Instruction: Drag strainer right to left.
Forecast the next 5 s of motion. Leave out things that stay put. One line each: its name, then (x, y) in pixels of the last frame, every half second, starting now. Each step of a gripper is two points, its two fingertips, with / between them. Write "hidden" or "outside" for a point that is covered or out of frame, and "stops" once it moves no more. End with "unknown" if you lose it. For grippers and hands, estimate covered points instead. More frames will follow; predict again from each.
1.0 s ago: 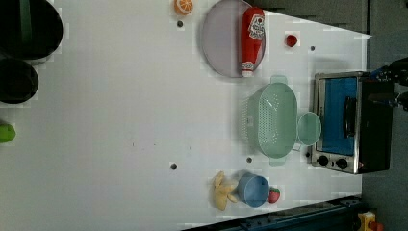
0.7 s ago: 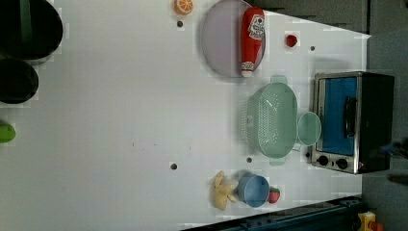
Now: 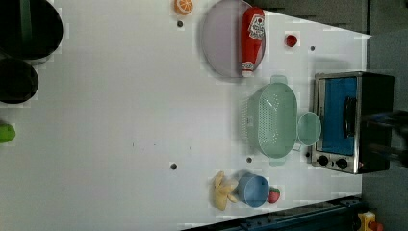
green oval strainer: (272, 120) (272, 120) (272, 120) (271, 120) (264, 120) (254, 120) (242, 120) (230, 120) (216, 121) (200, 122) (185, 123)
black two-finger gripper: (361, 118)/(368, 147) (279, 132)/(289, 157) (269, 107)/(272, 133) (258, 114)/(258, 140) (251, 113)/(251, 140) (240, 113)/(240, 140) (227, 114)/(227, 141) (213, 114)/(214, 141) (198, 113)/(199, 141) (180, 111)/(181, 140) (163, 110)/(164, 139)

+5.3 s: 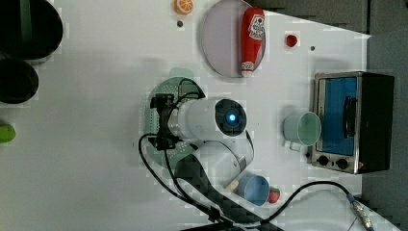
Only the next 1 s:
green oval strainer: (176, 123) (172, 127) (172, 131)
black two-finger gripper: (154, 108)/(154, 138) (146, 119)/(150, 148) (184, 117)/(196, 148)

